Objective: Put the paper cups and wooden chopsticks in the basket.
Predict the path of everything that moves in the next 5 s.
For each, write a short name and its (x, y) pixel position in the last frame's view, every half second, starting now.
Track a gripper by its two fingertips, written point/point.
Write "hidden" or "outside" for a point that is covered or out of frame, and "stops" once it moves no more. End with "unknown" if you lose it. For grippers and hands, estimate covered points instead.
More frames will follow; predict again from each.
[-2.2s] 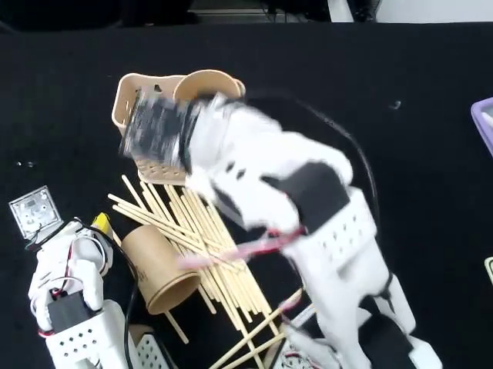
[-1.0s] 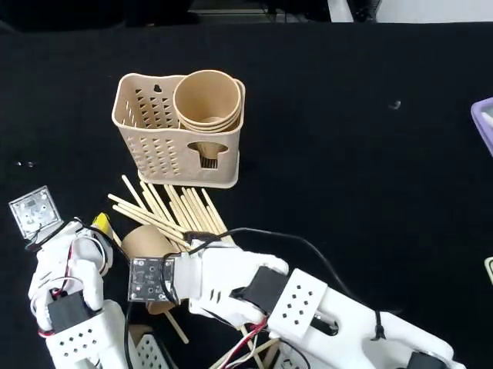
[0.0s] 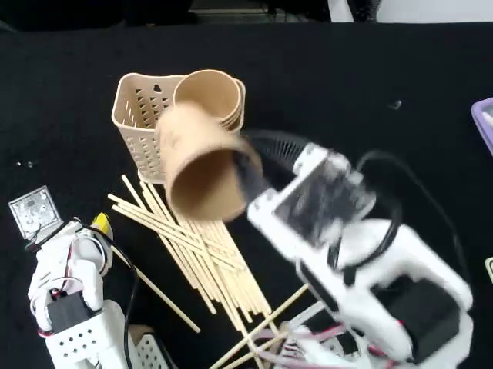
brown paper cup: (203, 163) (219, 83) (209, 88) (199, 93) (205, 105) stops
left gripper: (96, 218)/(103, 214) (96, 218)/(103, 214) (96, 218)/(103, 214) (96, 218)/(103, 214) (96, 218)/(103, 214) (96, 218)/(103, 214) (96, 218)/(103, 214) (96, 218)/(103, 214) (88, 218)/(95, 214) (75, 218)/(82, 213) (62, 218)/(69, 213)
right gripper: (233, 152)/(240, 138) (242, 57)/(251, 51) (228, 61)/(238, 55) (215, 65)/(225, 60) (222, 96)/(243, 87) (217, 186)/(237, 167) (222, 258)/(240, 234) (229, 286)/(247, 261) (230, 291)/(247, 266) stops

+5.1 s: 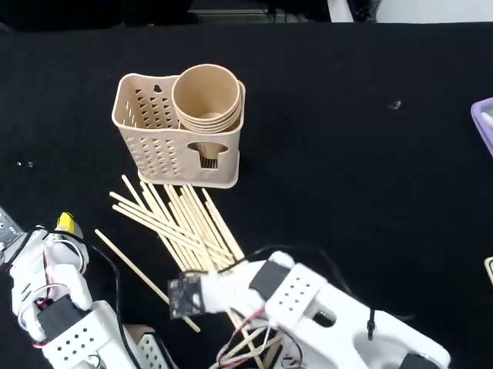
wooden chopstick: (240, 251) (242, 249) (242, 249) (271, 245) (293, 241) (293, 240) (297, 236) (311, 201) (295, 122) (167, 59) (125, 61)
wooden chopstick: (243, 267) (245, 264) (245, 264) (272, 253) (293, 244) (295, 243) (298, 239) (312, 205) (297, 129) (169, 65) (128, 67)
right gripper: (230, 292)/(245, 269) (223, 261)/(243, 240) (204, 252)/(223, 232) (245, 247)/(261, 227) (278, 243)/(292, 224) (281, 241)/(290, 229) (281, 231)/(287, 225) (293, 191)/(300, 185) (277, 107)/(289, 101) (150, 46)/(165, 41) (108, 48)/(120, 40)

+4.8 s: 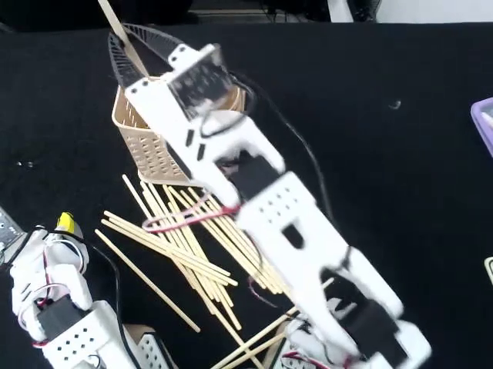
wooden chopstick: (131, 52) (116, 73) (147, 118) stops
wooden chopstick: (134, 58) (119, 80) (152, 112) stops
left gripper: (59, 218)/(66, 213) (59, 218)/(66, 213) (59, 218)/(66, 213) (59, 218)/(66, 213) (59, 216)/(66, 210) (58, 213)/(65, 207) (43, 217)/(49, 211) (24, 222)/(30, 216) (5, 228)/(11, 221) (3, 230)/(8, 223) (1, 232)/(4, 226)
right gripper: (111, 32)/(122, 25) (105, 71)/(116, 64) (117, 78)/(146, 62) (216, 234)/(240, 211) (221, 285)/(236, 259) (226, 336)/(232, 307) (228, 343)/(232, 314) (229, 339)/(232, 310) (230, 334)/(233, 306) stops

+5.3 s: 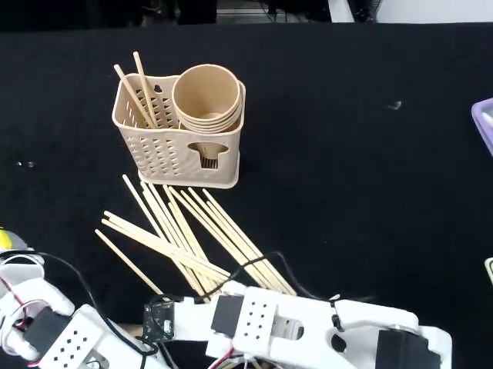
wooden chopstick: (277, 334) (277, 334) (271, 335) (269, 332) (267, 331) (263, 331) (261, 330) (264, 327) (267, 324) (267, 324) (263, 326)
wooden chopstick: (254, 351) hidden hidden hidden (258, 343) stops
wooden chopstick: (148, 281) (148, 281) (148, 281) (148, 281) (148, 281) (148, 281) (146, 281) (142, 281) (138, 282) stops
pile of wooden chopsticks: (200, 248) (200, 248) (198, 250) (197, 249) (195, 248) (193, 248) (191, 249) (191, 252) stops
right gripper: (225, 334)/(230, 304) (223, 338)/(227, 309) (222, 338)/(225, 315) (218, 328)/(221, 312) (216, 317)/(219, 306) (216, 305)/(220, 296) (217, 299)/(223, 287) (222, 302)/(230, 280) (226, 305)/(237, 274) (230, 319)/(240, 281) (230, 334)/(237, 295)

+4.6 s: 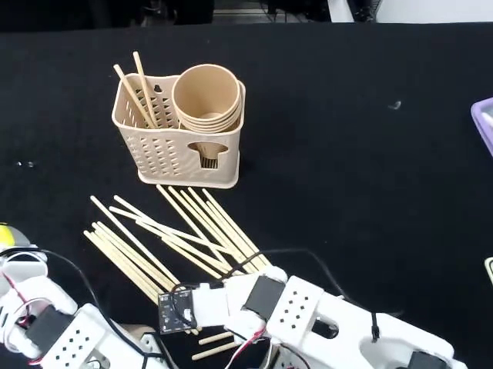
left gripper: (0, 230)/(4, 223) (0, 230)/(4, 223) (0, 230)/(4, 223) (0, 228)/(4, 221) (0, 241)/(2, 234) (42, 211)/(51, 207) (183, 244)/(193, 242) (216, 311)/(223, 335) (229, 314)/(237, 344) (243, 317)/(251, 354) (241, 319)/(244, 334)
right gripper: (231, 323)/(240, 283) (230, 337)/(236, 298) (230, 334)/(236, 296) (230, 342)/(235, 304) (222, 329)/(228, 294) (227, 258)/(246, 229) (339, 219)/(366, 209) (401, 215)/(428, 223) (416, 219)/(441, 229) (431, 223)/(454, 234) (431, 223)/(454, 234)

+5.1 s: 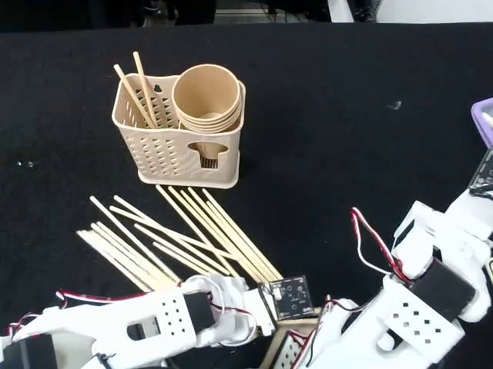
wooden chopstick: (260, 321) (260, 317) (255, 302) (236, 245) (215, 169) (155, 65) (117, 47) (127, 38) (119, 65) (141, 117) (140, 118)
wooden chopstick: (257, 326) (256, 322) (251, 307) (232, 251) (211, 176) (153, 73) (117, 52) (128, 44) (125, 76) (165, 145) (166, 145)
wooden chopstick: (132, 278) (128, 272) (125, 267) stops
left gripper: (240, 319)/(243, 331) (239, 316)/(241, 325) (234, 303)/(236, 311) (212, 250)/(215, 259) (184, 193)/(189, 200) (125, 114)/(135, 116) (112, 48)/(124, 48) (122, 37)/(132, 36) (110, 55)/(122, 53) (97, 64)/(123, 57) (63, 117)/(89, 108)
right gripper: (431, 223)/(454, 234) (431, 223)/(454, 234) (432, 223)/(455, 234) (433, 218)/(456, 230) (415, 202)/(441, 211) (348, 188)/(379, 192) (339, 201)/(368, 206) (337, 201)/(367, 205) (331, 198)/(360, 203) stops

